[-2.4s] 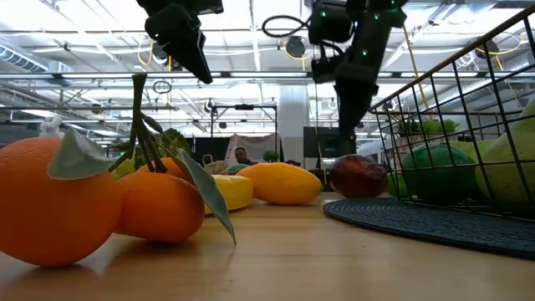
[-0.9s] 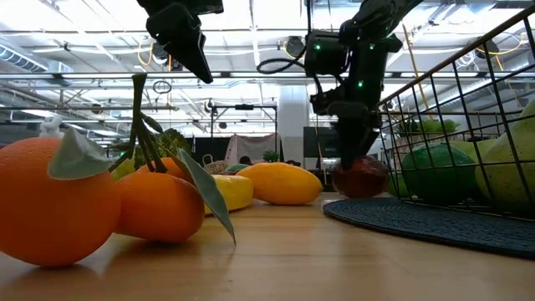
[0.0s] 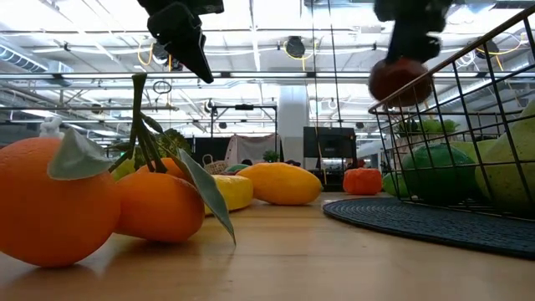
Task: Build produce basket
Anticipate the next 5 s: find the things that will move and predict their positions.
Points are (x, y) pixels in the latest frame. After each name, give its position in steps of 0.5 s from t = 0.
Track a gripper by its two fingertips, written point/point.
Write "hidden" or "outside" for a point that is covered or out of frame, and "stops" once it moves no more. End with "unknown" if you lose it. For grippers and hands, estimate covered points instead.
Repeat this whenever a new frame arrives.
dark red fruit: (400, 82) (463, 64) (512, 120) (500, 122) (489, 124) (487, 125) (487, 125) (487, 125) (490, 125) (520, 123) (529, 122)
wire basket: (468, 134) (468, 134) (468, 134) (462, 135) (457, 136) (456, 136) (456, 136) (456, 136) (457, 136) (468, 135) (472, 134)
robot's left gripper: (212, 81)/(211, 81) (212, 81)/(211, 80) (208, 72)/(206, 71) (206, 68)/(203, 66) (200, 66)/(196, 63) (216, 54)/(213, 50) (224, 46)/(220, 43) stops
robot's right gripper: (388, 61)/(396, 77) (445, 40)/(452, 63) (498, 99)/(509, 109) (476, 83)/(485, 102) (435, 31)/(437, 66) outside (409, 22)/(391, 53) (334, 48)/(326, 66) (338, 98)/(335, 101) (348, 111)/(346, 112) (341, 97)/(340, 99)

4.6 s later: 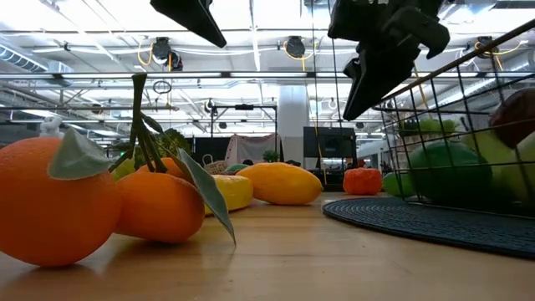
yellow mango: (278, 183) (278, 183) (278, 183) (278, 183) (278, 183) (278, 183) (278, 183) (281, 183) (288, 183) (295, 182) (301, 182)
robot's left gripper: (225, 45)/(221, 43) (225, 45)/(221, 43) (225, 45)/(221, 42) (227, 47)/(223, 44) (227, 49)/(224, 47) (227, 49)/(224, 47) (244, 55)/(242, 52) (265, 114)/(257, 116) (268, 159)/(262, 164) (274, 172)/(267, 177) (275, 177)/(270, 181)
robot's right gripper: (350, 114)/(348, 115) (346, 79)/(345, 82) (440, 58)/(435, 63) (427, 97)/(423, 102) (405, 99)/(402, 104) (428, 90)/(425, 95) (431, 65)/(429, 69) (411, 52)/(409, 55) (406, 46)/(404, 50) (404, 43)/(402, 47) (403, 42)/(401, 46)

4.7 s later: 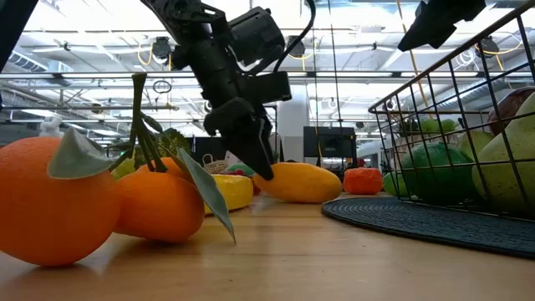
yellow mango: (298, 182) (304, 182) (310, 181) (305, 129) (300, 85) (303, 74) (305, 73) (323, 67) (355, 55) (397, 60) (474, 56)
robot's left gripper: (275, 174)/(269, 178) (278, 179)/(273, 184) (285, 180)/(280, 185) (279, 143)/(275, 146) (276, 88)/(270, 86) (277, 84)/(273, 84) (280, 82)/(276, 81) (277, 77)/(276, 81) (271, 82)/(269, 88) (253, 96)/(249, 103) (224, 112)/(220, 118)
robot's right gripper: (403, 42)/(401, 46) (403, 42)/(401, 46) (403, 43)/(401, 46) (376, 34)/(375, 39) (315, 35)/(316, 47) (314, 51)/(315, 73) (315, 61)/(316, 75) (334, 55)/(332, 69) (369, 35)/(364, 57) (404, 43)/(405, 71) (485, 19)/(476, 54)

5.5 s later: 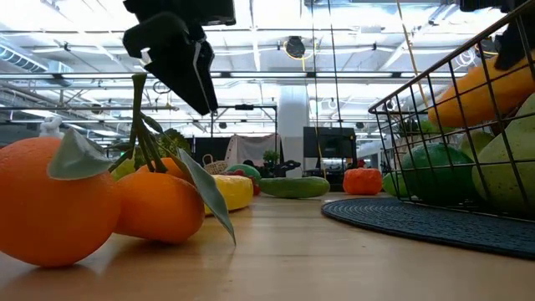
yellow mango: (490, 92) (491, 126) stops
bright red fruit: hidden hidden hidden hidden hidden hidden hidden (2, 122) (43, 50) hidden (241, 1)
robot's left gripper: (216, 109)/(207, 114) (209, 110)/(200, 115) (151, 114)/(131, 119) outside outside outside outside outside (106, 45)/(50, 48) outside outside
robot's right gripper: (499, 65)/(496, 87) (503, 47)/(493, 81) outside/(442, 33) outside outside outside outside outside outside outside outside

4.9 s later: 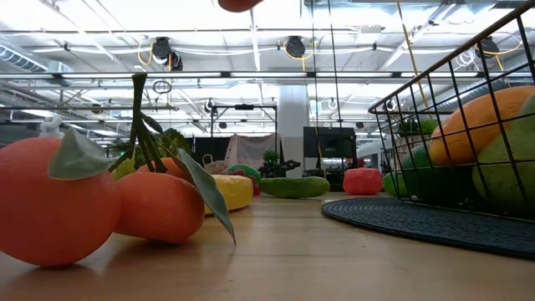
bright red fruit: (239, 1) (249, 0) (259, 0) hidden hidden hidden hidden hidden hidden hidden hidden
robot's left gripper: outside outside outside outside outside outside outside outside outside (269, 2)/outside (270, 1)/outside

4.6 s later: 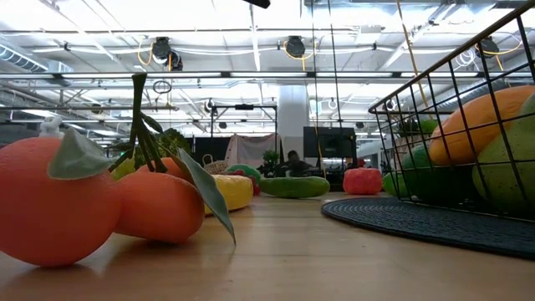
robot's left gripper: (269, 5)/outside outside outside (245, 0)/outside (228, 1)/outside (227, 0)/outside outside (229, 9)/outside (242, 57)/(237, 51) (237, 139)/(222, 143) (234, 132)/(226, 141)
robot's right gripper: outside outside outside outside outside outside outside outside outside/(445, 12) outside/(412, 12) outside/(401, 12)

